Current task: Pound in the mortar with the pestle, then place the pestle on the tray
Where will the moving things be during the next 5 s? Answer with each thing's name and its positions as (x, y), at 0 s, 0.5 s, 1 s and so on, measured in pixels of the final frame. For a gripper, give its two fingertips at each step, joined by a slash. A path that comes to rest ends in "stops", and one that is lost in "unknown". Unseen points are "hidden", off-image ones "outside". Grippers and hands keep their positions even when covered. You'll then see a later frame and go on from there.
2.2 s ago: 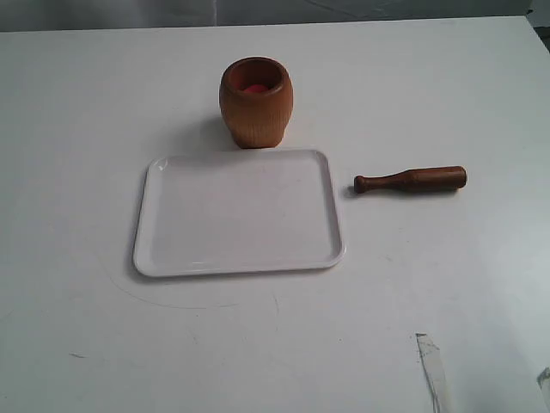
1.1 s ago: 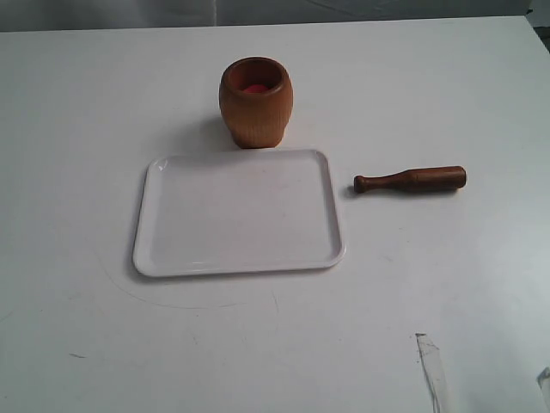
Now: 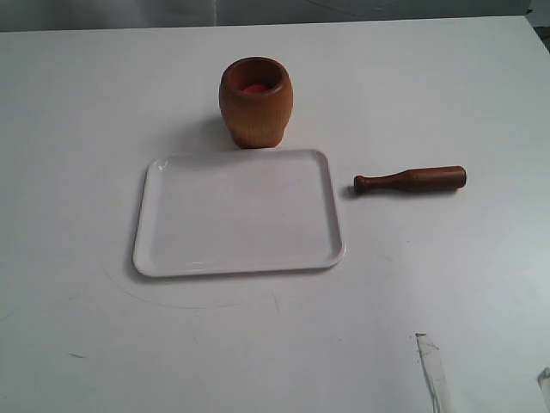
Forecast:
brown wooden pestle: (411, 180) (411, 180) (411, 180) (411, 180) (408, 161) (394, 69) (321, 38) (249, 8) (183, 0) (219, 0) hidden
robot's right gripper: outside (444, 73)/(444, 73) (383, 165)/(384, 161) (382, 196)/(385, 168) (379, 197)/(379, 184) (360, 56)/(369, 41) outside outside outside outside outside

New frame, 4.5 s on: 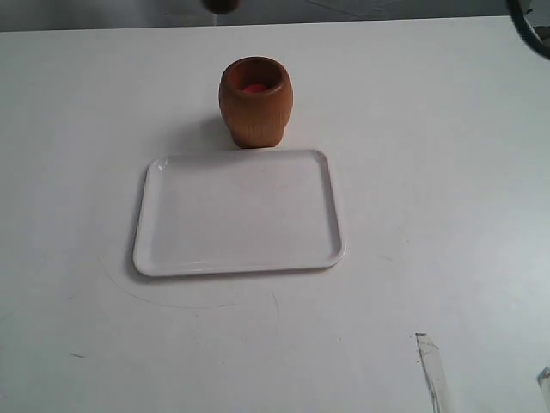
brown wooden pestle: (219, 0) hidden hidden hidden (256, 65) hidden hidden (253, 44) (250, 26) (255, 65) hidden
robot's right gripper: outside outside outside outside (235, 20)/(250, 12) (241, 15)/(257, 7) outside outside (237, 6)/outside outside outside

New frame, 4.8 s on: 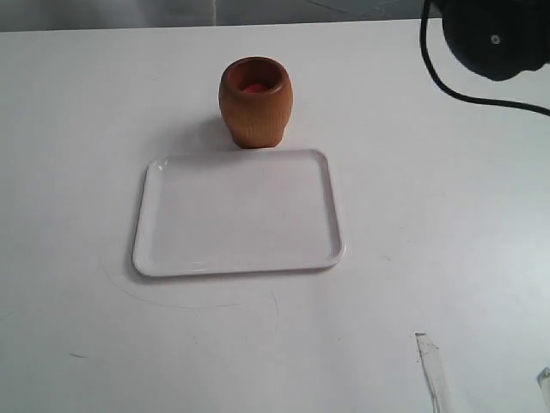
brown wooden pestle: hidden hidden hidden (263, 133) (265, 208) stops
robot's right gripper: outside (244, 41)/(259, 34) outside (229, 126)/(240, 110) (230, 198)/(240, 184) (239, 22)/(246, 15) (290, 60)/(290, 60) (317, 111)/(317, 111) (453, 97)/(453, 97) outside outside

